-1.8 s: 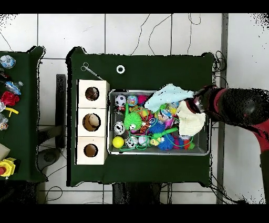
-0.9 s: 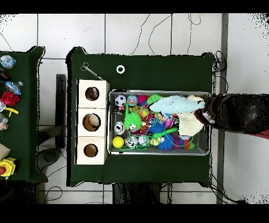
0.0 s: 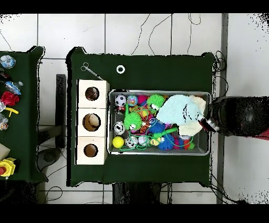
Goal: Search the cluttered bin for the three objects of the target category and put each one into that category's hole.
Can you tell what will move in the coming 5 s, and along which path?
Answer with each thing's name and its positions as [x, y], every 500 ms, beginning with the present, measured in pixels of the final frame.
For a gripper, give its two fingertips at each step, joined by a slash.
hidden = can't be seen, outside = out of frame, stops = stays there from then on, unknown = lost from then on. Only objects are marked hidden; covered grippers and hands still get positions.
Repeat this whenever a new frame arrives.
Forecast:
gripper: [209, 117]/[211, 114] [205, 119]/[212, 111] [181, 110]/[188, 101] [155, 98]/[161, 89] [151, 101]/[157, 93] [153, 106]/[158, 98] [154, 110]/[158, 102] [149, 122]/[152, 114] [147, 125]/[149, 117] stops

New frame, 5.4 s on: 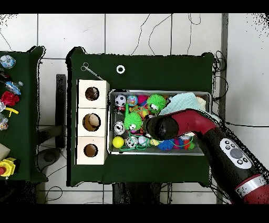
orange striped tiger toy: [145, 126] hidden hidden hidden hidden hidden hidden hidden hidden [89, 155] [90, 153]
gripper: [145, 129]/[146, 121] [142, 134]/[143, 126] [142, 132]/[142, 130] [141, 129]/[141, 129] [136, 118]/[136, 118] [124, 122]/[124, 122] [113, 130]/[113, 130] [112, 140]/[112, 140] [96, 147]/[96, 147] [84, 155]/[84, 155] [89, 151]/[89, 151]

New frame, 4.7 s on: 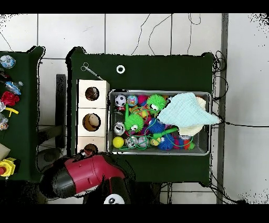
orange striped tiger toy: [89, 155] [91, 152] [91, 151] stops
gripper: [85, 155]/[85, 155] [91, 149]/[91, 149] [92, 147]/[92, 147] [89, 148]/[95, 142] [87, 151]/[94, 145] [88, 150]/[93, 147] [94, 151]/[94, 151] [100, 156]/[100, 156] [101, 158]/[101, 158] [99, 155]/[99, 155] [94, 157]/[94, 157]

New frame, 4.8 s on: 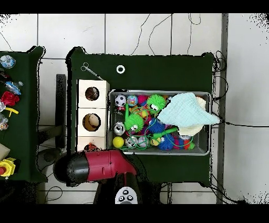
orange striped tiger toy: [91, 149] [91, 149] [91, 149] [91, 148] [91, 148] [90, 146] [88, 143] [95, 137] [98, 137] stops
gripper: [96, 155]/[96, 155] [93, 159]/[93, 159] [93, 158]/[93, 158] [93, 157]/[93, 157] [93, 157]/[93, 157] [91, 151]/[91, 151] [89, 145]/[89, 145] [85, 141]/[85, 141] [88, 138]/[88, 138] [91, 136]/[94, 134] [96, 133]/[105, 129]

